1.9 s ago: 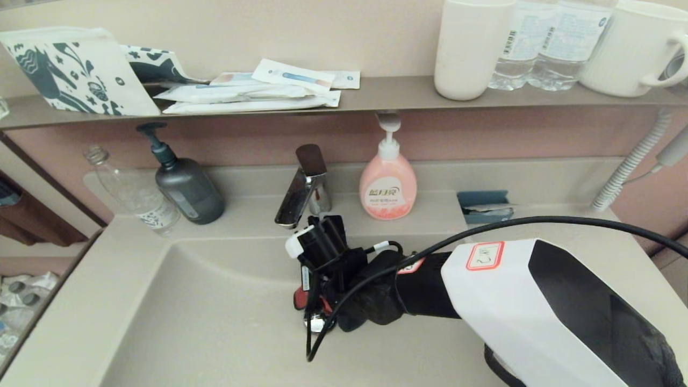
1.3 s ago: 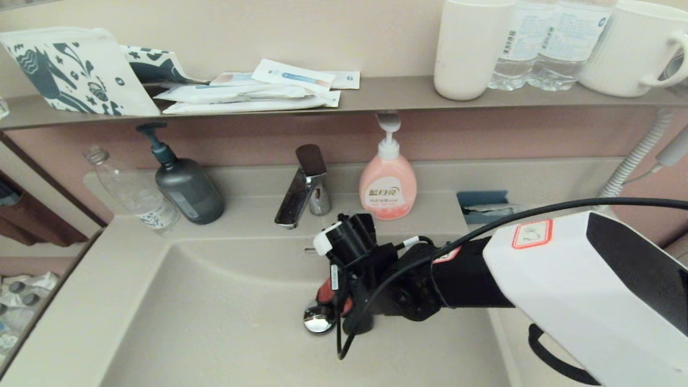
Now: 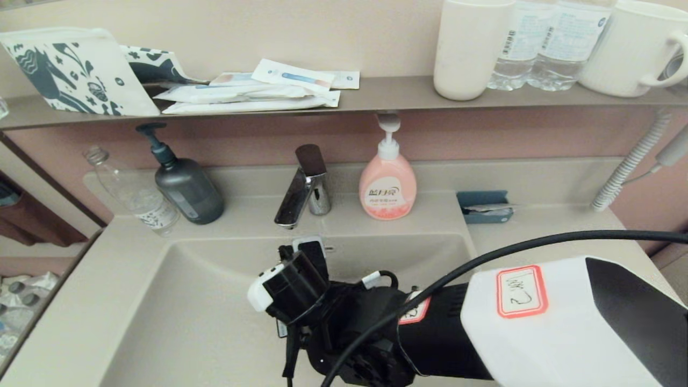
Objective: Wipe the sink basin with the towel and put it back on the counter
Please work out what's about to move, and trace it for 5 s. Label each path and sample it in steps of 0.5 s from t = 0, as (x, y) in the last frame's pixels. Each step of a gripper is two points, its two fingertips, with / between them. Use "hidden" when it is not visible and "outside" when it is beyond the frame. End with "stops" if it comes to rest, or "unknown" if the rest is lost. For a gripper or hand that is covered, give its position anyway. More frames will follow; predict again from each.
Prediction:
red and black towel: hidden hidden hidden (302, 300) (301, 300) (302, 297) (303, 295) (309, 295) (309, 290) (302, 282) (301, 274)
right gripper: (314, 313)/(323, 304) (286, 302)/(296, 294) (295, 297)/(304, 290) (298, 298)/(308, 291) (298, 299)/(308, 292) (299, 296)/(309, 289) (302, 294)/(312, 287) (305, 297)/(314, 291) (299, 291)/(310, 285) (295, 279)/(306, 274) (296, 270)/(306, 265)

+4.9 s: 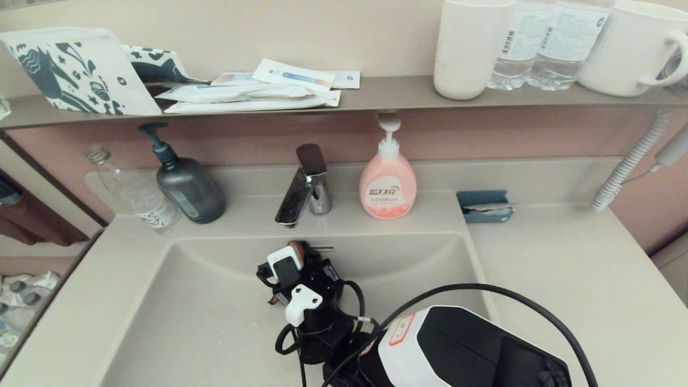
red and black towel: (299, 274) (315, 271) (330, 268) (347, 265) (383, 262) (422, 259) (449, 254) (462, 270) (476, 287) (489, 293) (500, 274)
right gripper: (294, 270)/(304, 266) (310, 268)/(320, 263) (326, 265)/(336, 260) (343, 263)/(354, 258) (379, 259)/(390, 253) (421, 256)/(431, 250) (451, 252)/(460, 244) (465, 271)/(473, 261) (481, 288)/(489, 278) (492, 293)/(501, 283) (494, 272)/(503, 264)

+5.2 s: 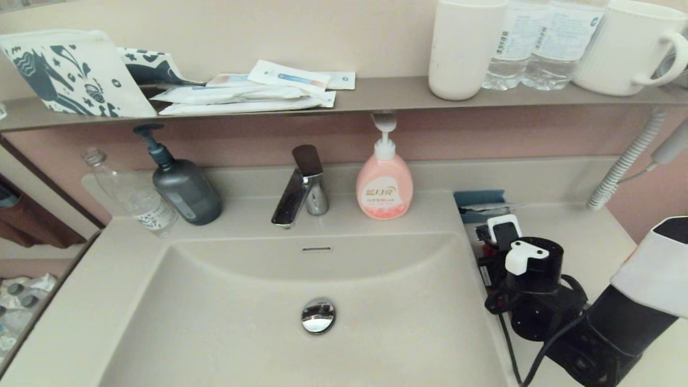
red and black towel: (503, 269) (502, 268) (498, 261) (471, 297) (482, 333) (496, 369) (498, 361) (497, 341) (497, 321) (499, 289) (496, 273)
right gripper: (493, 267)/(503, 259) (491, 271)/(500, 262) (487, 264)/(493, 254) (466, 289)/(469, 275) (487, 333)/(491, 322) (510, 378)/(515, 371) (511, 368)/(515, 360) (505, 344)/(509, 335) (500, 320)/(503, 310) (499, 286)/(503, 276) (496, 267)/(500, 256)

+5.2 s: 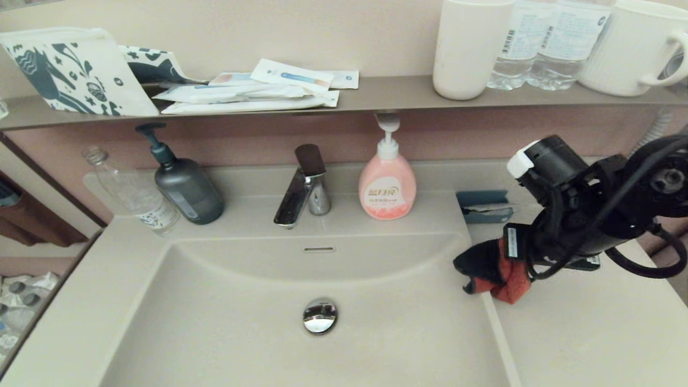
red and black towel: (495, 270) (485, 308) (468, 354) (451, 364) hidden (454, 371) (440, 341) (432, 303) (447, 276) (495, 279) (561, 327)
right gripper: (495, 262)/(499, 252) (484, 303)/(484, 288) (466, 363)/(465, 349) (451, 376)/(452, 364) (448, 384)/(452, 378) (448, 363)/(453, 352) (438, 333)/(444, 323) (433, 297)/(438, 287) (450, 271)/(456, 260) (498, 274)/(503, 263) (561, 326)/(565, 313)

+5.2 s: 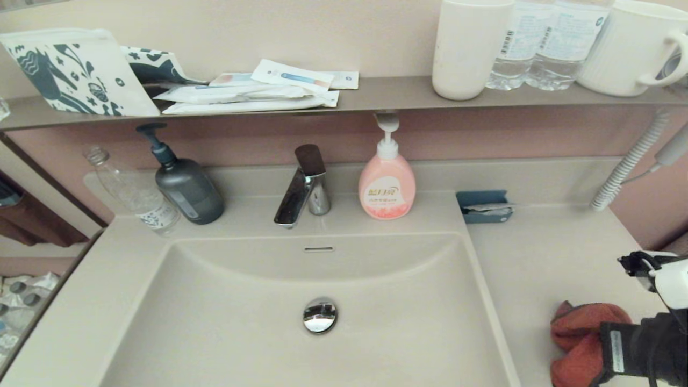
red and black towel: (588, 346) (564, 340) (545, 317) (535, 296) (527, 279) (534, 293) (542, 306) (548, 311) (549, 299) (564, 294) (623, 317)
right gripper: (586, 347)/(589, 333) (560, 343)/(565, 331) (542, 315)/(547, 304) (531, 295)/(537, 285) (522, 279)/(529, 269) (530, 292)/(535, 282) (537, 305)/(542, 294) (545, 310)/(549, 299) (554, 299)/(558, 289) (576, 297)/(579, 286) (641, 322)/(641, 310)

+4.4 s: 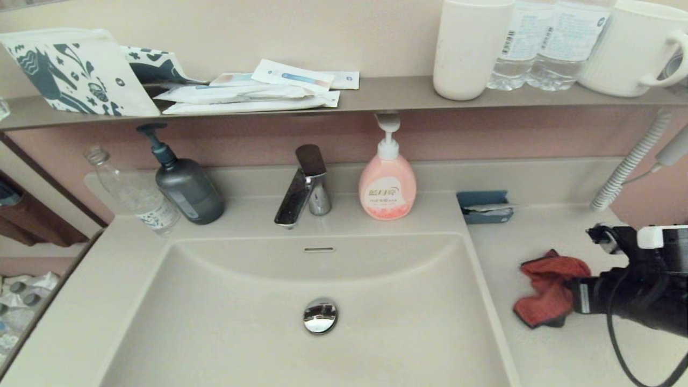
red and black towel: (550, 289) (619, 315) (617, 314) (577, 293) (531, 269) (529, 300) (568, 321) (592, 307) (593, 282) (572, 270) (539, 268)
right gripper: (561, 290)/(564, 281) (638, 322)/(638, 310) (630, 312)/(631, 301) (586, 290)/(588, 280) (539, 267)/(541, 257) (538, 300)/(540, 289) (581, 316)/(582, 304) (599, 291)/(601, 280) (588, 261)/(591, 250) (556, 254)/(561, 245) (518, 255)/(524, 246)

